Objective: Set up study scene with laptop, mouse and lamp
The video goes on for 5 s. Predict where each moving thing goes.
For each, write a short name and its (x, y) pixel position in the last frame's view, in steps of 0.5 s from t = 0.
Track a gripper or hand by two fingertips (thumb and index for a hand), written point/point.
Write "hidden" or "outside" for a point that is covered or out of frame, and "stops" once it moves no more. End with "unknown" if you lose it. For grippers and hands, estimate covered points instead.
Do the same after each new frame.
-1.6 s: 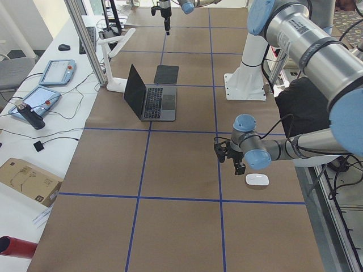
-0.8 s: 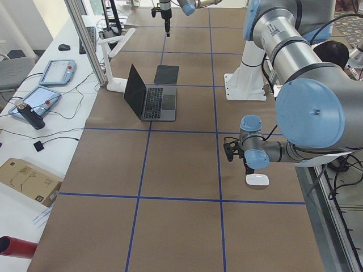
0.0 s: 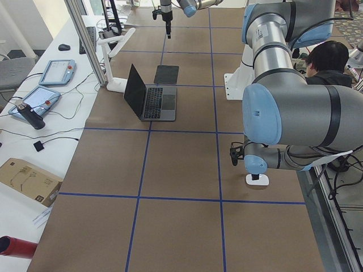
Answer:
white computer mouse: (257, 180) (257, 180) (257, 180) (257, 180) (257, 180) (257, 180) hidden hidden hidden hidden (227, 113)
robot's left gripper: (253, 179)/(250, 164) (256, 182)/(253, 167) (256, 184)/(254, 170) (257, 186)/(255, 171) (258, 187)/(256, 173) (258, 187)/(256, 174) (258, 184)/(256, 174) (257, 176)/(256, 166) (257, 155)/(255, 145) (245, 135)/(243, 127) (227, 117)/(225, 109)

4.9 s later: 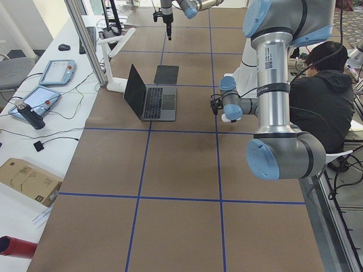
white computer mouse: (231, 117) (214, 100) (197, 82) (183, 69) (175, 68) (172, 69) (170, 71) (168, 72) (168, 73) stops
robot's left gripper: (233, 122)/(230, 114) (212, 98)/(210, 92) (196, 84)/(194, 78) (184, 73)/(183, 67) (175, 72)/(175, 67) (170, 76)/(171, 71) (169, 76)/(169, 72) (168, 76)/(169, 71) (167, 77)/(168, 70) (166, 73)/(166, 65) (173, 89)/(175, 79)
robot's right gripper: (171, 40)/(171, 34) (171, 40)/(171, 34) (171, 37)/(172, 30) (171, 35)/(172, 29) (171, 34)/(172, 28) (171, 34)/(172, 28) (171, 34)/(171, 28) (171, 34)/(171, 28) (170, 34)/(171, 28) (170, 31)/(170, 25) (172, 23)/(172, 17)

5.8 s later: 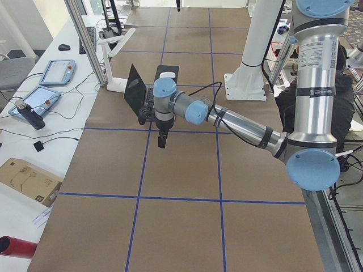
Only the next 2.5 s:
person's hand: outside outside (301, 49)/(301, 46) (299, 59)/(298, 56) (294, 77)/(292, 75) (295, 78)/(292, 76)
robot's left gripper: (163, 147)/(167, 132) (156, 191)/(162, 170) (157, 201)/(160, 180) stops
robot's right gripper: (180, 11)/(179, 6) (179, 10)/(179, 5) (179, 9)/(180, 4) (179, 7)/(180, 3) (181, 5)/(183, 1) (182, 4)/(184, 0)

